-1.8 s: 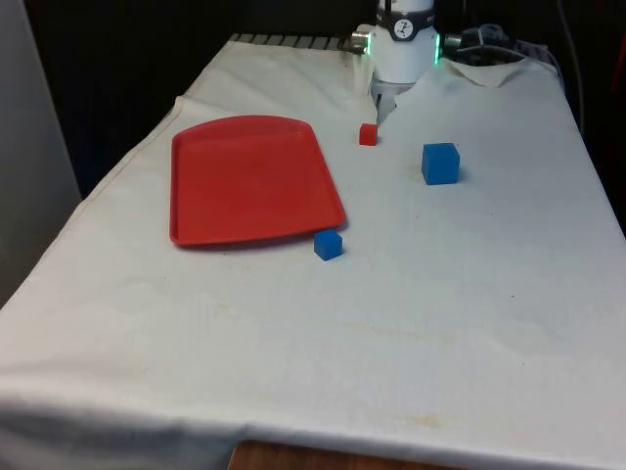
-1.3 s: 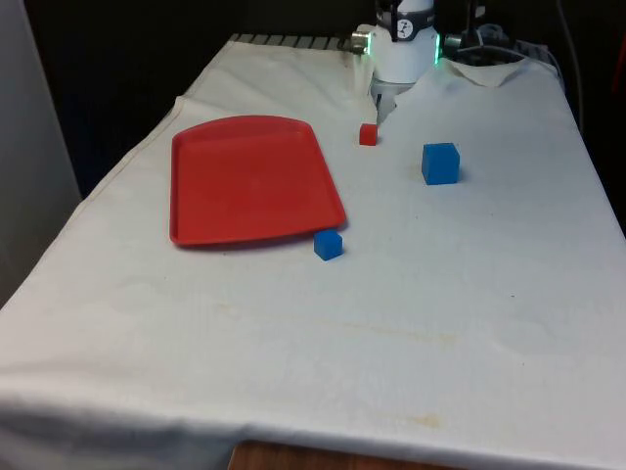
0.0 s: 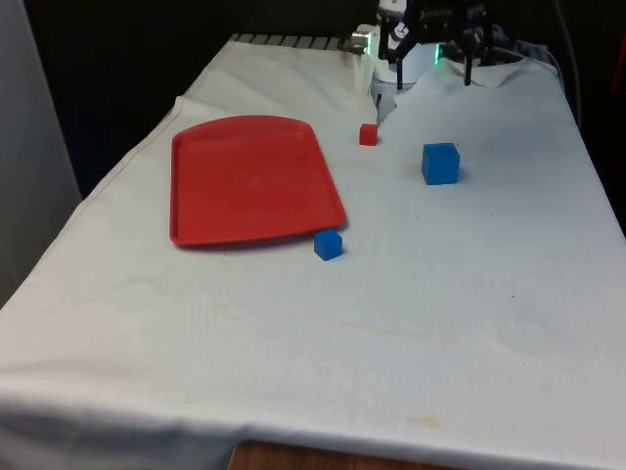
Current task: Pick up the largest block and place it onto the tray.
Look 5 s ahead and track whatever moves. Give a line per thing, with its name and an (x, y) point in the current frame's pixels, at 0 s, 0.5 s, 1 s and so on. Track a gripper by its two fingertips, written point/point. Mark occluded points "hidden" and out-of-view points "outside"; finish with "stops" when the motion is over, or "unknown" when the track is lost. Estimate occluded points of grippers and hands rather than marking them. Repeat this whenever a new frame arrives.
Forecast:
large blue block: (440, 164) (440, 164) (440, 164) (440, 164) (440, 164) (440, 164) (440, 164) (438, 164) (438, 162) (437, 153) (432, 134)
black two-finger gripper: (400, 88)/(468, 84) (404, 97)/(471, 93) (415, 108)/(479, 105) (416, 122)/(479, 120) (412, 130)/(473, 128) (413, 141)/(471, 140) (411, 153)/(468, 153) (416, 162)/(460, 161) (420, 165)/(455, 164) (418, 156)/(455, 155) (413, 138)/(451, 137)

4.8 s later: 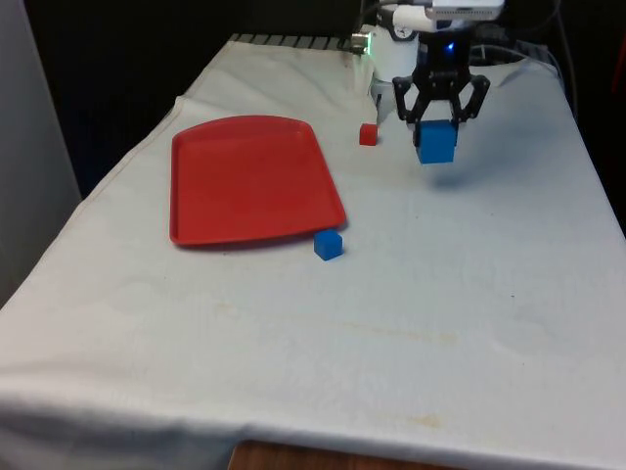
large blue block: (435, 141) (427, 125) (418, 108) (403, 97) (364, 105) (325, 114) (289, 123) (270, 135) (259, 155) (244, 176) (244, 184)
black two-finger gripper: (417, 145)/(455, 144) (407, 128)/(446, 128) (397, 112)/(438, 111) (382, 101)/(424, 100) (343, 109)/(384, 109) (305, 117)/(345, 118) (269, 126)/(308, 128) (251, 138)/(290, 142) (242, 157)/(279, 162) (225, 175)/(263, 180) (221, 178)/(265, 184)

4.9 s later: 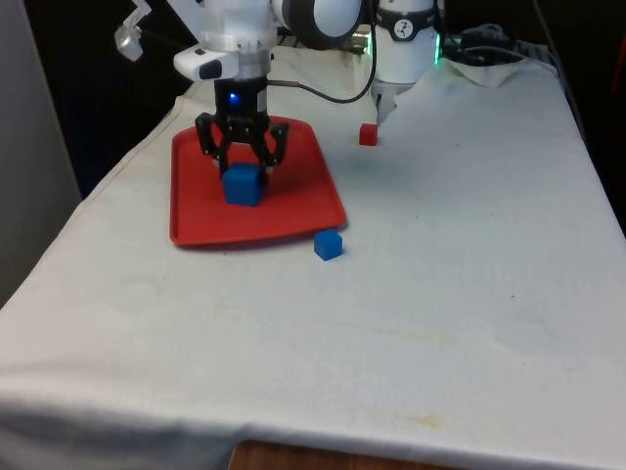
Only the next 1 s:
black two-finger gripper: (223, 179)/(264, 185) (215, 171)/(268, 179) (205, 156)/(264, 165)

